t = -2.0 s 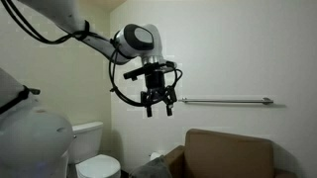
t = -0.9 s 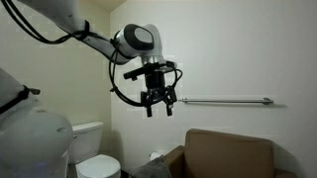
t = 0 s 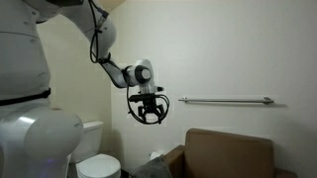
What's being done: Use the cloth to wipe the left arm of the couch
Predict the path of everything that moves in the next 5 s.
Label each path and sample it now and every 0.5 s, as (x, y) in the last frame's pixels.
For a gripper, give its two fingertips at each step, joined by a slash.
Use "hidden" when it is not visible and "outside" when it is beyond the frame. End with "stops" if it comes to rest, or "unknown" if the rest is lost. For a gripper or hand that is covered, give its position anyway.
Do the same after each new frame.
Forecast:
gray cloth: (151, 170) (151, 170) (151, 170) (151, 170) (151, 170) (151, 170) (151, 170) (151, 170) (151, 171) (149, 168) (147, 163)
gripper: (160, 124)/(146, 124) (160, 124)/(147, 124) (157, 131)/(144, 130) (150, 145)/(137, 145) (149, 147)/(136, 147) (146, 163)/(132, 162) (149, 164)/(136, 166) outside outside (139, 176)/(137, 176) (142, 164)/(142, 164)

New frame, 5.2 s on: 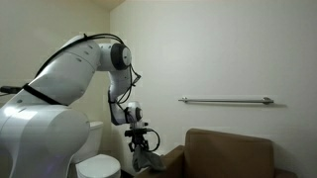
gray cloth: (147, 161) (146, 151) (147, 153) (146, 157) (147, 169) (152, 172) (145, 173) (135, 175) (133, 176) (136, 176) (144, 172)
gripper: (140, 156)/(140, 157) (141, 148)/(140, 148) (143, 148)/(143, 149) (140, 152)/(140, 152) (142, 168)/(142, 168) (150, 172)/(150, 172) (140, 173)/(140, 173) outside outside outside (142, 174)/(142, 174)

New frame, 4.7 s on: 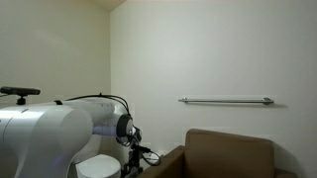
gray cloth: (137, 176) (147, 171) (155, 167) (152, 156) (147, 150) (138, 156) (137, 162) (134, 163) (127, 169) (129, 174) hidden
gripper: outside (146, 171)/(146, 171) (154, 164)/(154, 164) (158, 150)/(157, 150) (145, 144)/(145, 144) (139, 151)/(139, 152) (140, 157)/(139, 157) (137, 156)/(137, 156) (129, 158)/(129, 158) (132, 170)/(131, 170) outside

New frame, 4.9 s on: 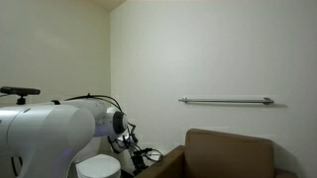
gray cloth: hidden hidden hidden (156, 175) (161, 165) (167, 153) (177, 159) (181, 171) (177, 176) hidden hidden
gripper: outside outside outside (154, 176)/(154, 176) (161, 163)/(160, 164) (172, 149)/(172, 149) (183, 149)/(183, 150) (183, 175)/(182, 175) outside outside outside

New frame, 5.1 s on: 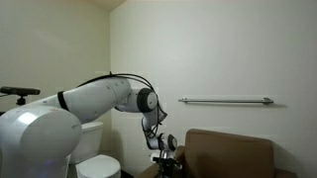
gray cloth: hidden hidden (170, 168) (173, 173) (172, 173) (171, 174) (162, 174) (146, 174) (145, 171) (149, 159) (157, 153)
gripper: outside outside (169, 159)/(168, 159) (168, 174)/(168, 174) (167, 173)/(167, 173) (162, 175)/(162, 175) (150, 176)/(150, 176) outside outside (146, 152)/(145, 152) (154, 148)/(154, 148)

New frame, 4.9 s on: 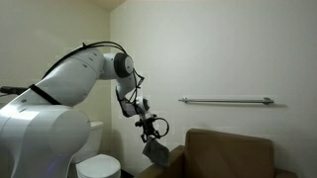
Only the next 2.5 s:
gray cloth: (156, 152) (163, 161) (165, 163) stops
gripper: (153, 146)/(153, 146) (160, 156)/(159, 156) (162, 157)/(156, 159) (165, 157)/(154, 160) (165, 154)/(152, 158) (166, 135)/(155, 138)

